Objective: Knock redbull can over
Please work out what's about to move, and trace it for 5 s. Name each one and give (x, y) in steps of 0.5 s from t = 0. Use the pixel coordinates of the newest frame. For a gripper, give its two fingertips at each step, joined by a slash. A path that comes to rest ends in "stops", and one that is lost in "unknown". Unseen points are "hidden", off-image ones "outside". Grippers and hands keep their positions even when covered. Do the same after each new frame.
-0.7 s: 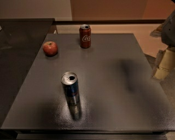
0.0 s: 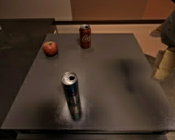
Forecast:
blue and silver Red Bull can: (71, 88) (71, 88) (71, 88) (71, 88) (71, 88) (71, 88) (71, 88) (71, 88) (77, 82) (85, 76) (92, 75)
robot gripper: (154, 80)/(150, 35) (136, 87)/(132, 40) (118, 93)/(115, 46) (102, 99)/(99, 51) (90, 105)/(87, 57) (77, 111)/(76, 63) (68, 109)/(68, 70) (66, 98)/(69, 75) (70, 88)/(75, 71) (78, 82)/(82, 65) (86, 82)/(88, 67)

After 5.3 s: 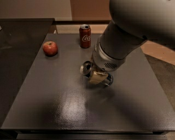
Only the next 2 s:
blue and silver Red Bull can: (97, 74) (101, 77) (100, 78) (100, 80) (100, 85)
robot gripper: (91, 83)/(93, 68) (95, 86)/(97, 71) (95, 87)/(96, 73) (95, 92)/(95, 74) (96, 100)/(94, 75)

